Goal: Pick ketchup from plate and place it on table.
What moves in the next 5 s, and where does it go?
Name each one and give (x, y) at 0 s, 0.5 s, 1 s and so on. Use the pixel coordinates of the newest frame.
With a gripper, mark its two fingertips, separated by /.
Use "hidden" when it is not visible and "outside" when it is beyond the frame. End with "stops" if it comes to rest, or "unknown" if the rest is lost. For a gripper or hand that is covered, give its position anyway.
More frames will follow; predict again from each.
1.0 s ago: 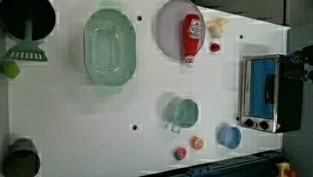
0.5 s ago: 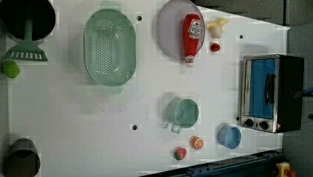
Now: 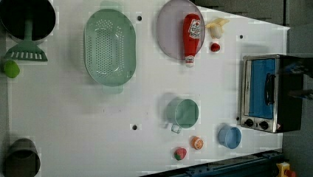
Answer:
red ketchup bottle: (192, 38) (192, 38) (192, 38) (192, 38) (191, 37) (191, 34) (195, 33) (200, 31) (233, 33) (273, 47) (239, 83)
black two-finger robot gripper: (278, 72)/(289, 94) (227, 63)/(242, 78) (207, 56)/(223, 65) (196, 48)/(211, 53) (185, 40)/(200, 44) (181, 36)/(191, 39) (184, 34)/(193, 37) (190, 33)/(198, 35) (221, 35)/(229, 37) (257, 46)/(266, 48) (227, 82)/(235, 84)

